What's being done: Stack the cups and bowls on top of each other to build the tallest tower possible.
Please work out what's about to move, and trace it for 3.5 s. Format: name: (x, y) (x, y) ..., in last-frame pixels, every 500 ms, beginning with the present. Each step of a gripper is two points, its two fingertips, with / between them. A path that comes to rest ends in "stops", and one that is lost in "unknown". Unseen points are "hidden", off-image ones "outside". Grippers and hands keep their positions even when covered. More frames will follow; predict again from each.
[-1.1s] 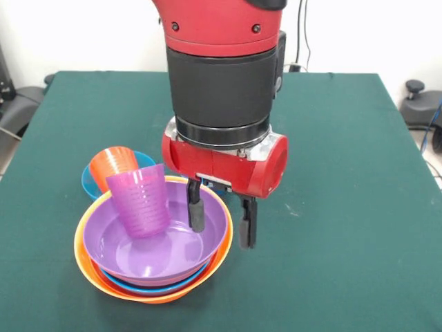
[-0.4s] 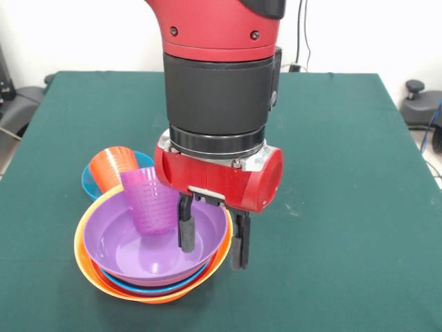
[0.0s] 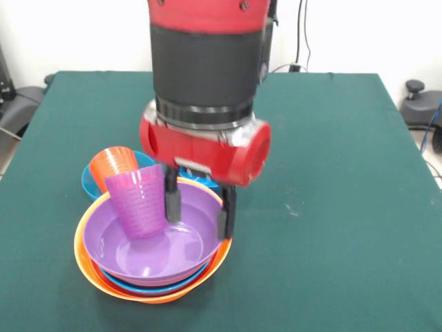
gripper: (223, 241)/(185, 227) (191, 174)/(154, 160) (178, 160)/(144, 150) (195, 171)/(163, 163) (194, 170)/(163, 161) (182, 167)/(151, 157) (173, 172)/(144, 163) (176, 173)/(148, 165)

